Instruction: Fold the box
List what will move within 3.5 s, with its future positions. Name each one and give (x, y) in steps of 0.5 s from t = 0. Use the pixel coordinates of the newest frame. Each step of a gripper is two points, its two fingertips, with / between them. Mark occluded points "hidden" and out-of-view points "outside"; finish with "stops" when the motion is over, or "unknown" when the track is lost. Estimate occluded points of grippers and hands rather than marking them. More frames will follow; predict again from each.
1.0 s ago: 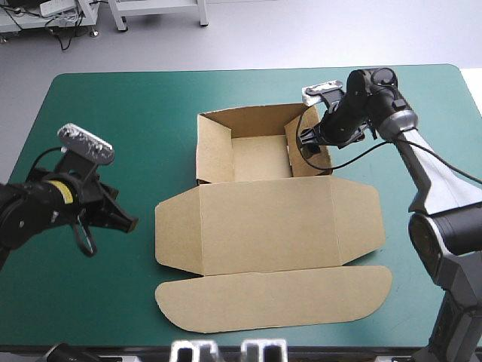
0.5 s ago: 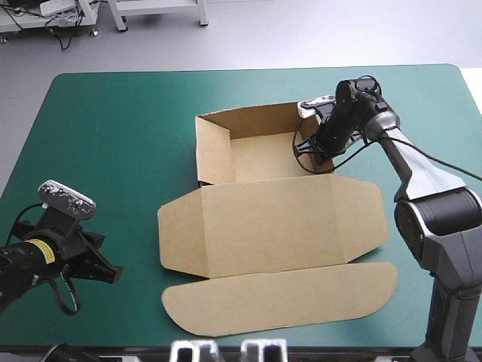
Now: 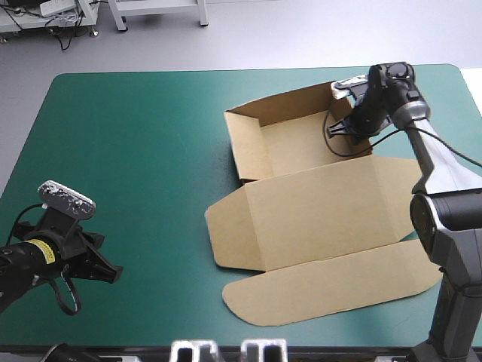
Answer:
brown cardboard box: (319, 207) (381, 195) (431, 186) (433, 189) (436, 192) stops
left gripper: (118, 275)/(102, 240) (117, 274)/(100, 239) (116, 273)/(99, 238) (118, 273)/(102, 238) (120, 273)/(104, 238) (123, 269)/(108, 234) (127, 262)/(114, 225) (136, 270)/(125, 235)
right gripper: (352, 143)/(361, 139) outside outside outside outside outside (376, 135)/(391, 106) (374, 269)/(389, 246)

